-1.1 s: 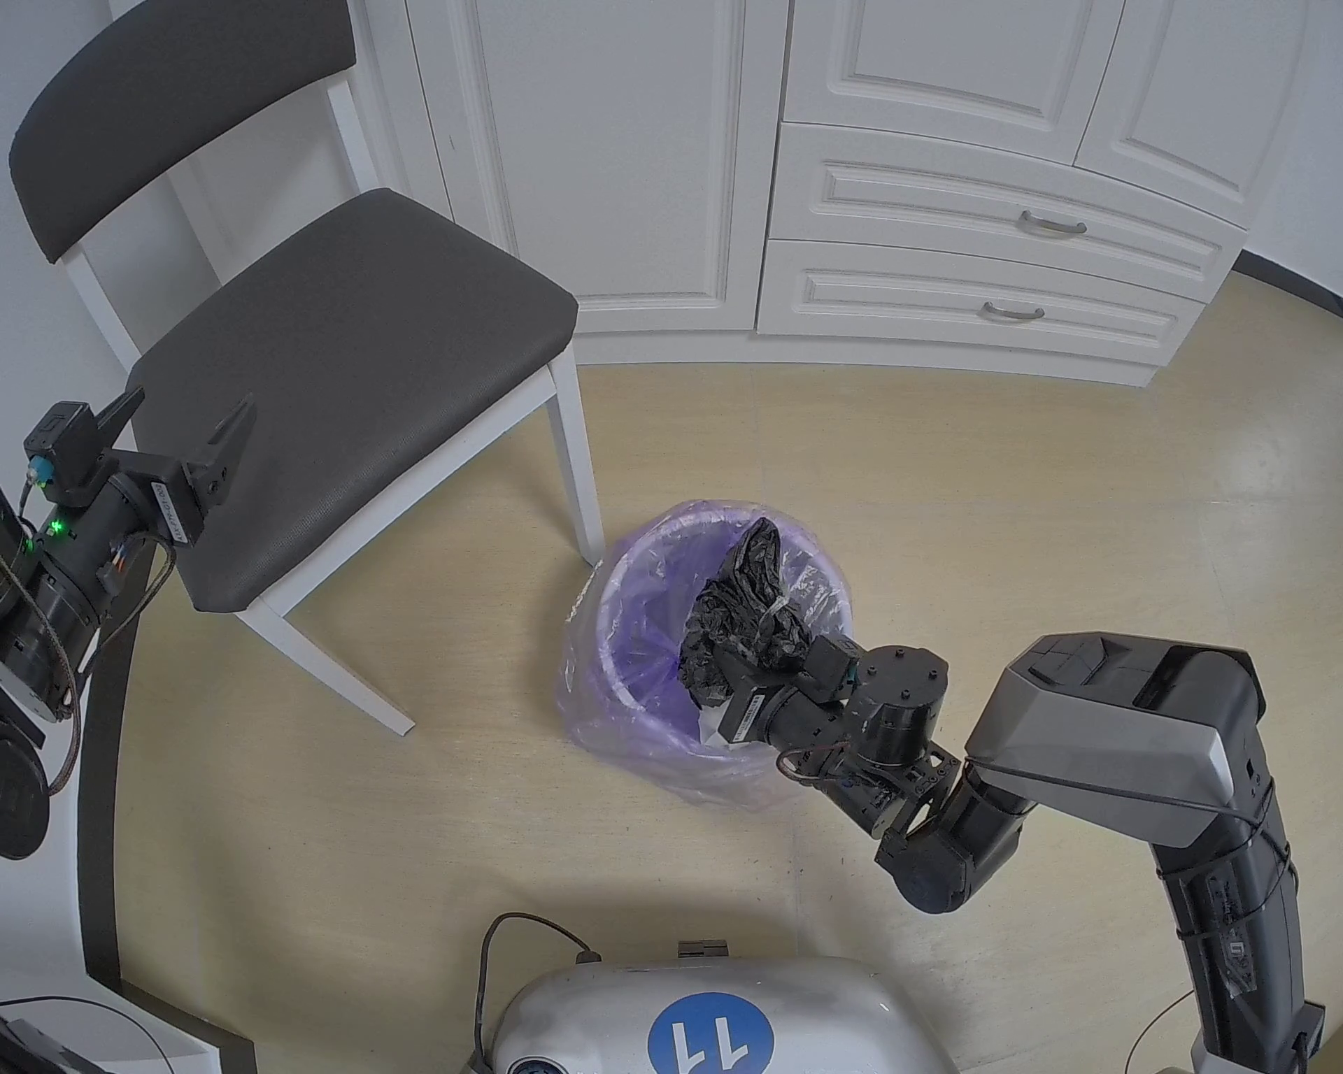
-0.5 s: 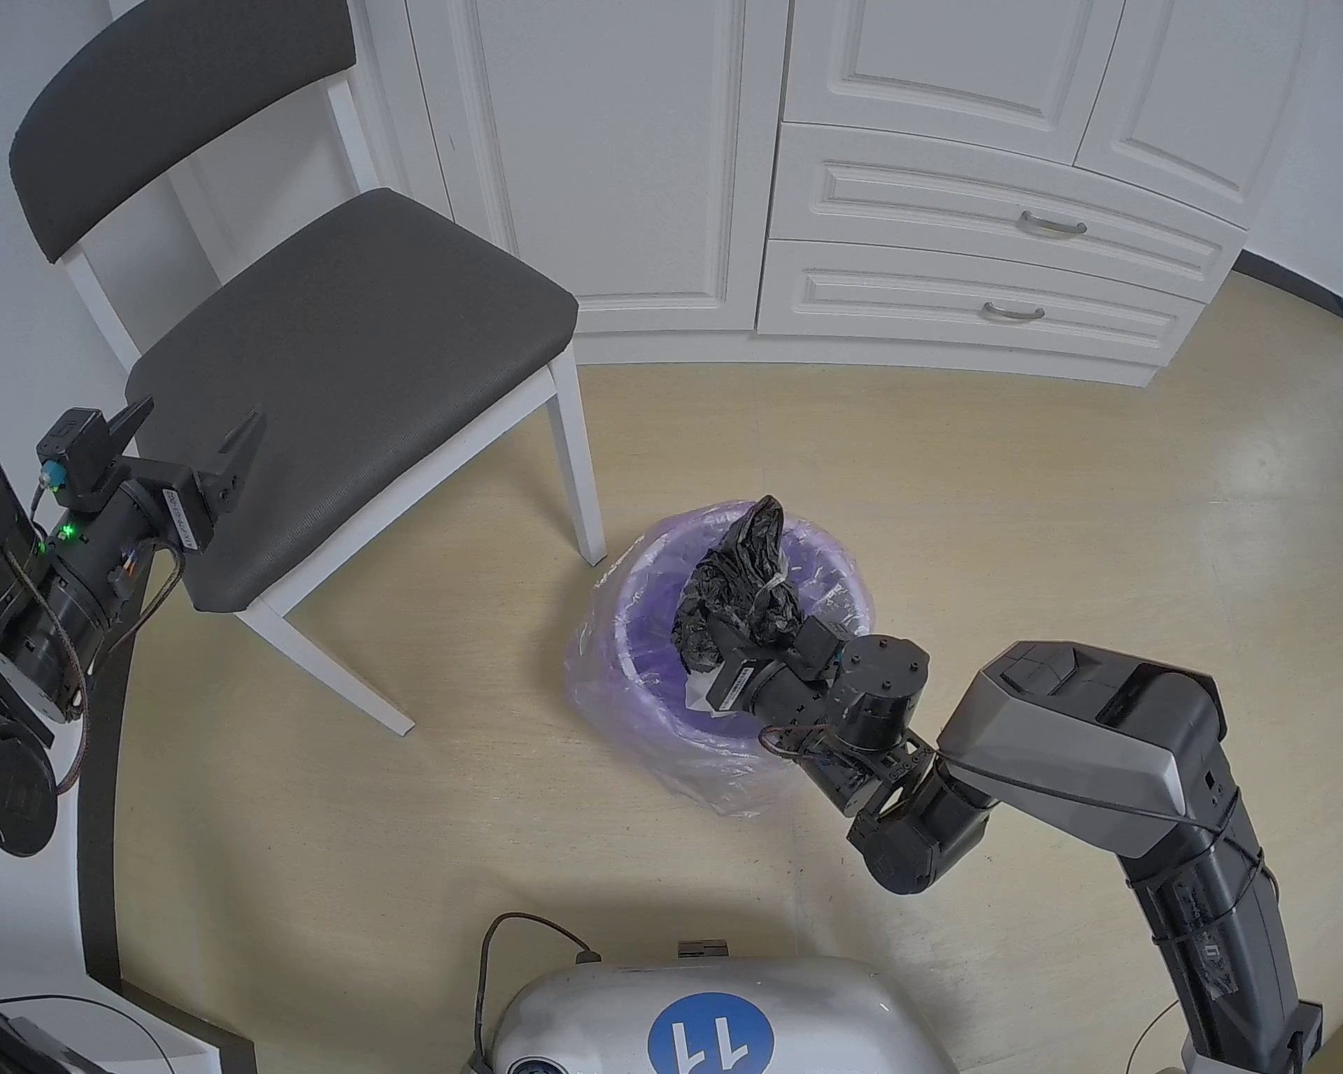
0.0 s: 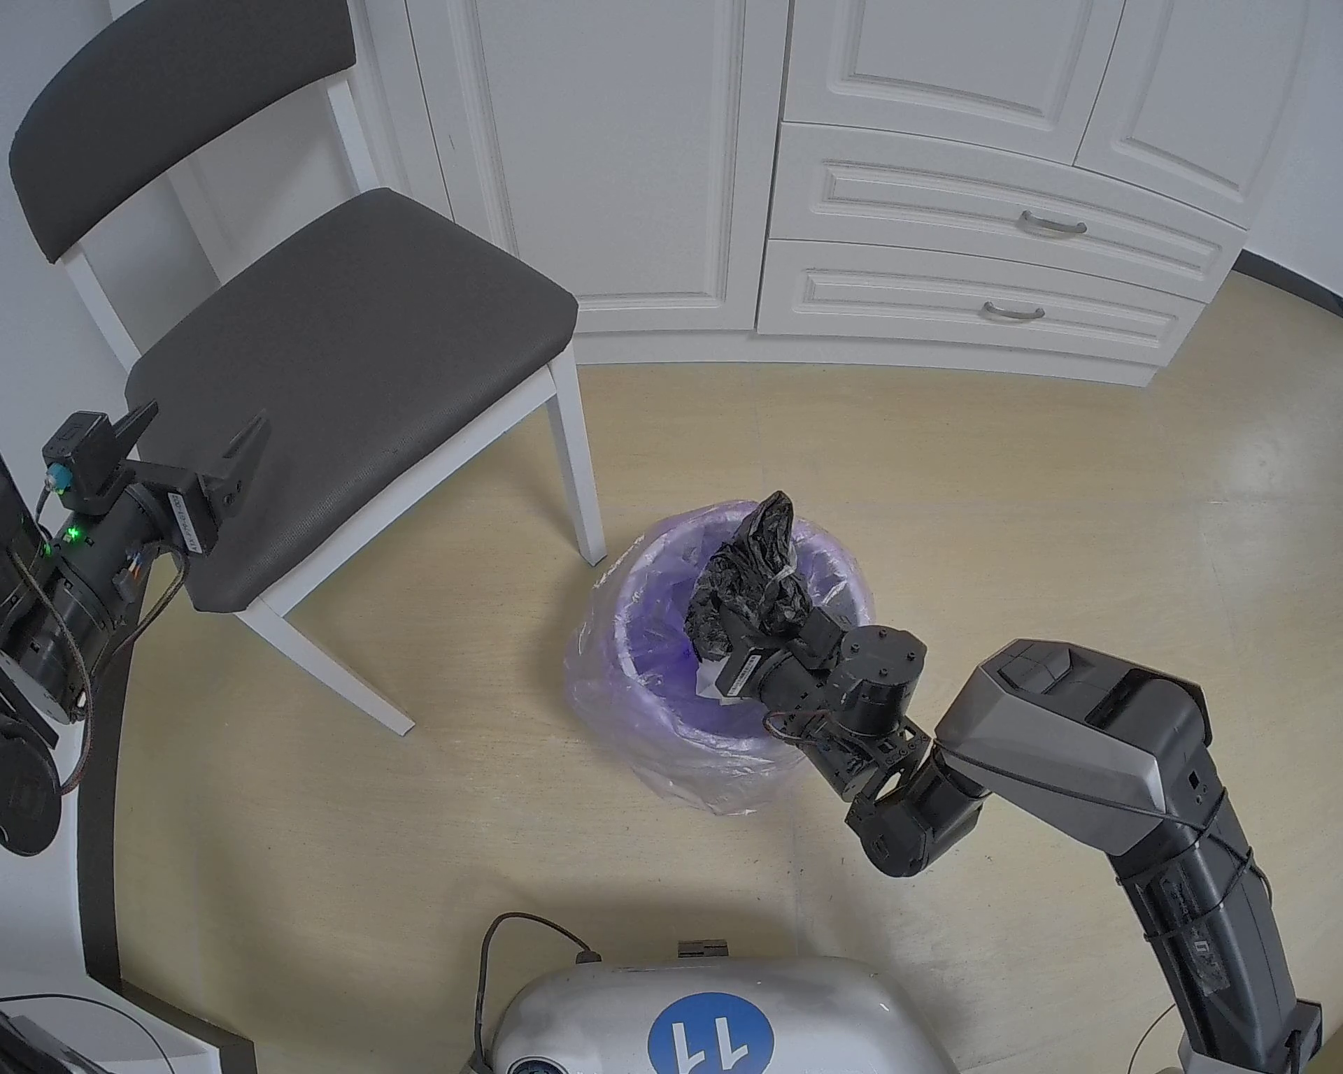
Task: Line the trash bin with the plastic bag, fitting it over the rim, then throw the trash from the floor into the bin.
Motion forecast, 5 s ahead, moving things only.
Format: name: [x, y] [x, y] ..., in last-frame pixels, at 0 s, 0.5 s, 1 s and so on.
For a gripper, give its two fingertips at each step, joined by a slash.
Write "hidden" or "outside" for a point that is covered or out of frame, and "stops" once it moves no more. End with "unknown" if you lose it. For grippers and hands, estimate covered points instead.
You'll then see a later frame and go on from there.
black plastic bag: [749, 585] [727, 570] stops
robot's left gripper: [156, 414]/[262, 425] [158, 416]/[265, 429] [161, 421]/[267, 434] [165, 422]/[271, 435] [169, 423]/[277, 438] [162, 403]/[274, 419] [95, 358]/[203, 365] [45, 372]/[148, 380] outside outside outside/[85, 902]
robot's right gripper: [724, 610]/[732, 611] [691, 598]/[770, 606] [706, 579]/[790, 586] [729, 573]/[818, 572] [772, 578]/[867, 569] [983, 530]/[1072, 536] [1162, 449]/[1244, 465] [1272, 470]/[1342, 474] outside outside outside

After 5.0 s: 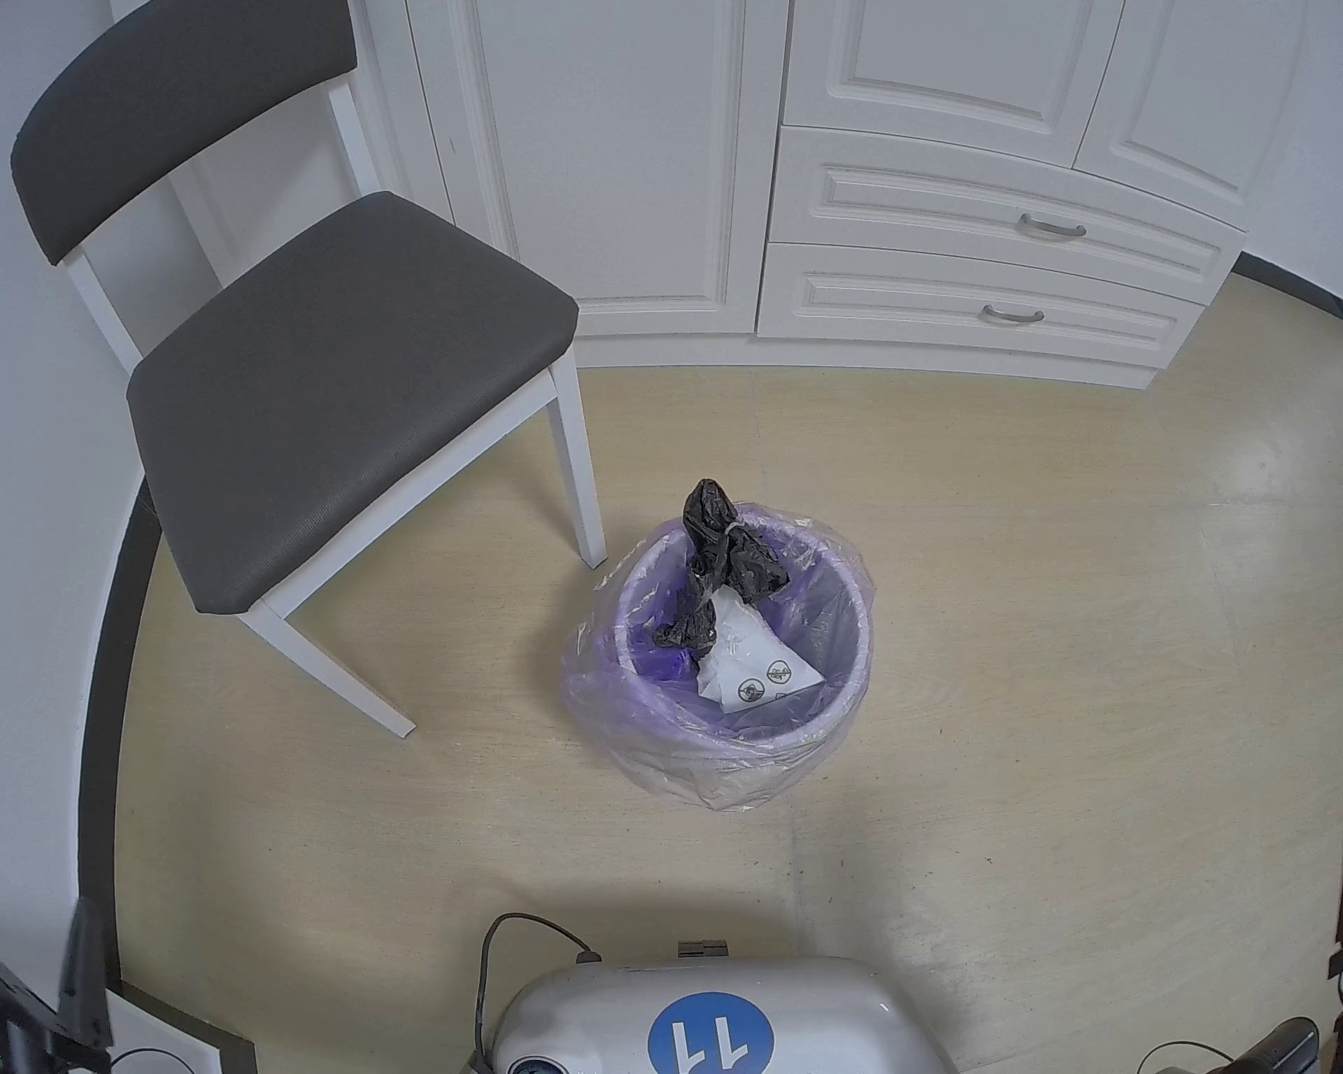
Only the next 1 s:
robot's left gripper: outside/[85, 902] [58, 896]/[160, 956] [61, 902]/[159, 955]
robot's right gripper: outside [1272, 891]/[1342, 850] [1250, 914]/[1323, 866]

